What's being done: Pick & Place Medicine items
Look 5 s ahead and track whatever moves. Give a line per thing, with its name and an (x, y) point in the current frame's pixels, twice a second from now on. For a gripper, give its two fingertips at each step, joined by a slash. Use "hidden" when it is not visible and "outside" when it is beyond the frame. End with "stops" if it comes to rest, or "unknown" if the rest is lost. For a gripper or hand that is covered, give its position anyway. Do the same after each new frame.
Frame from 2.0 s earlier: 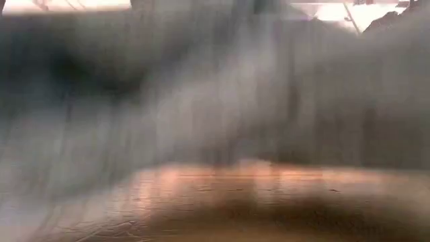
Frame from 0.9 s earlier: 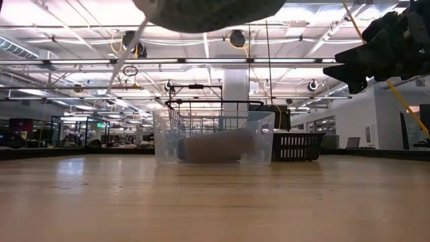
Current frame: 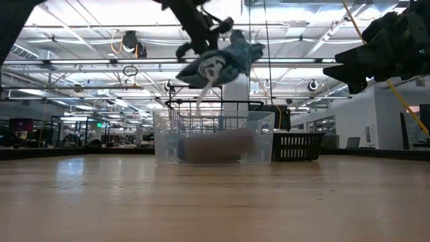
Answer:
blue patterned drawstring pouch: (220, 65) (223, 93) (219, 111) (218, 118) (218, 125) (218, 128) (217, 133) stops
left gripper: (208, 63)/(216, 60) (212, 88)/(220, 86) (207, 101)/(216, 100) (205, 105)/(215, 103) (206, 102)/(217, 99) (212, 103)/(224, 101) (211, 130)/(224, 128) (206, 124)/(218, 122) (201, 118)/(211, 116) (208, 122)/(219, 119) (215, 126)/(228, 123)

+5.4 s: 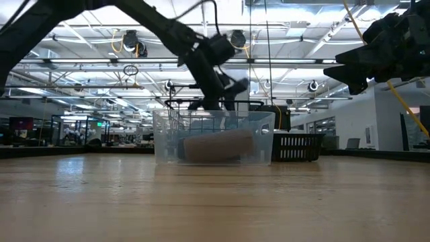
left gripper: (220, 129)/(234, 125) (221, 100)/(230, 95) outside outside (121, 28)/(116, 20) (117, 36)/(112, 27) (110, 49)/(106, 40) (110, 63)/(106, 57) (110, 69)/(107, 64) stops

